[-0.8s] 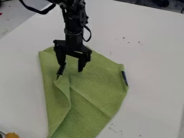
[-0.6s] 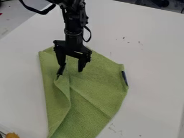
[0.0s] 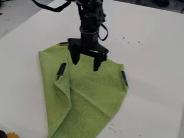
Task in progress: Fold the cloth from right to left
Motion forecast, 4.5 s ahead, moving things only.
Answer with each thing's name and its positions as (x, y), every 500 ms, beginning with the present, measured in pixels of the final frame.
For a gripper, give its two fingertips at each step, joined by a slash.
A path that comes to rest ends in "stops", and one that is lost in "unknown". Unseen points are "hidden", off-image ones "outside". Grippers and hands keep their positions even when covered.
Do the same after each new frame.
green cloth: (80, 89) (80, 89) (79, 89) (79, 89) (75, 89) (66, 87) (60, 83) (56, 83) (54, 83) (53, 82)
black robot gripper: (75, 64)/(95, 71) (100, 71)/(121, 75) (107, 75)/(121, 78) (113, 79)/(120, 80) (105, 74)/(108, 75) (73, 62)/(76, 62) (44, 67)/(49, 67) (34, 73)/(44, 72) (21, 75)/(37, 75) (5, 73)/(27, 73)

